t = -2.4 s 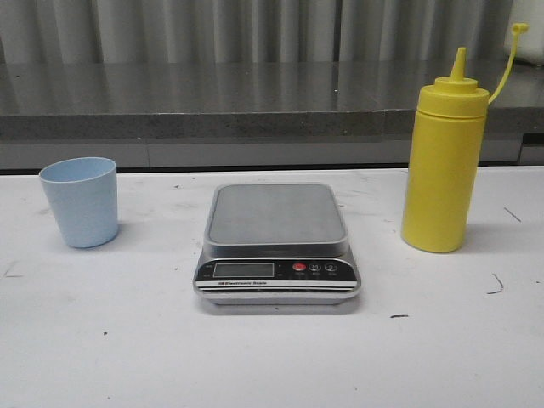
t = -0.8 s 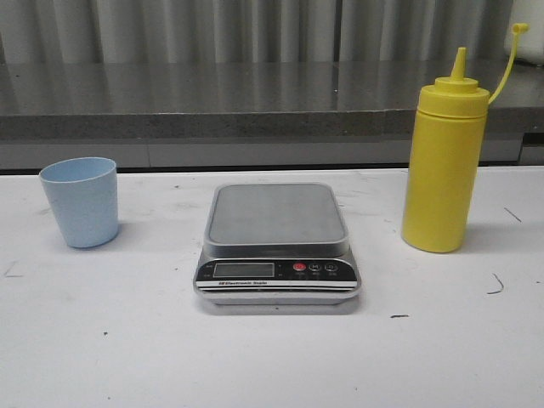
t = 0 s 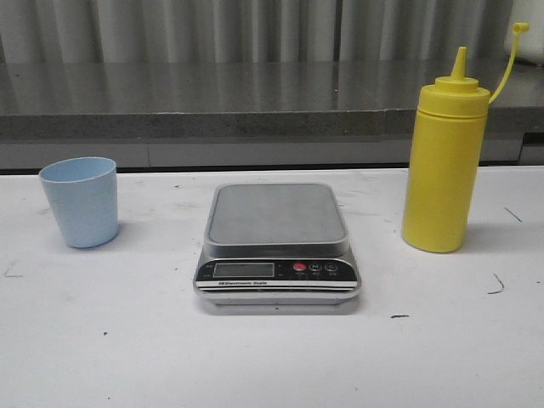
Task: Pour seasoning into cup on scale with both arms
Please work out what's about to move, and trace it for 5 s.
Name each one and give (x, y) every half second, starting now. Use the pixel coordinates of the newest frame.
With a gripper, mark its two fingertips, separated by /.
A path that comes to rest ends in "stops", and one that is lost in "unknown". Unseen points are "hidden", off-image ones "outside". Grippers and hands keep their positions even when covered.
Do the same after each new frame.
light blue plastic cup: (82, 201) (82, 201) (82, 201) (82, 201) (82, 198) (128, 170) (248, 110) (258, 140) (266, 171) stops
robot's left gripper: outside outside outside/(0, 138) (13, 175)/(59, 178) (39, 194)/(53, 195) (73, 125)/(75, 126) (220, 90)/(222, 90) (241, 155)/(242, 155) (227, 155)/(261, 158) (158, 29)/(200, 33) outside

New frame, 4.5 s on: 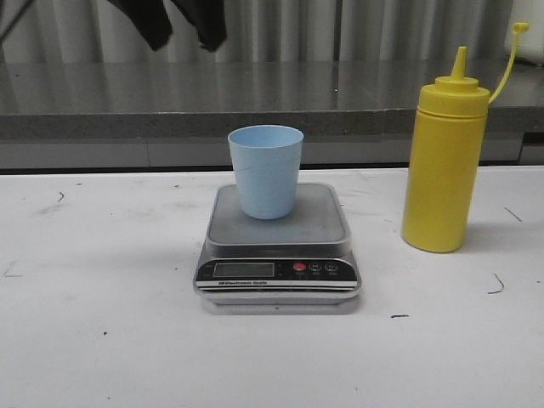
yellow squeeze bottle: (444, 161) (444, 161) (444, 161) (444, 161) (444, 161) (444, 161) (444, 161) (443, 159) (441, 156) (444, 87) (419, 54)
robot's left gripper: (159, 30)/(201, 34) outside outside stops
robot's right gripper: outside outside outside outside outside (451, 200)/(511, 191) (430, 192)/(488, 189) (403, 181)/(454, 179) (395, 195)/(440, 192) (419, 125)/(457, 99) (421, 89)/(427, 43)

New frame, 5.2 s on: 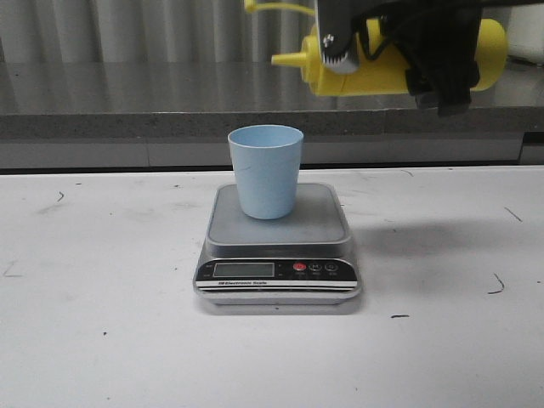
yellow squeeze bottle: (399, 58) (386, 72) (421, 39) (488, 21) (529, 56) (504, 91) (479, 126) (473, 152) (474, 154) (477, 156) (479, 158)
robot's right gripper: (410, 99)/(398, 53) (408, 98)/(384, 56) (385, 92)/(384, 43) outside (523, 71)/outside (454, 135)/(500, 130) (428, 163)/(470, 159) (427, 188)/(468, 184) (425, 192)/(472, 187) (455, 192)/(508, 186) outside

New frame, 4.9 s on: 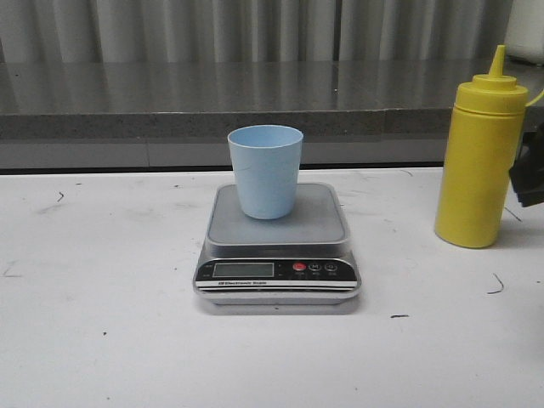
robot's right gripper: (525, 184)/outside outside outside stops

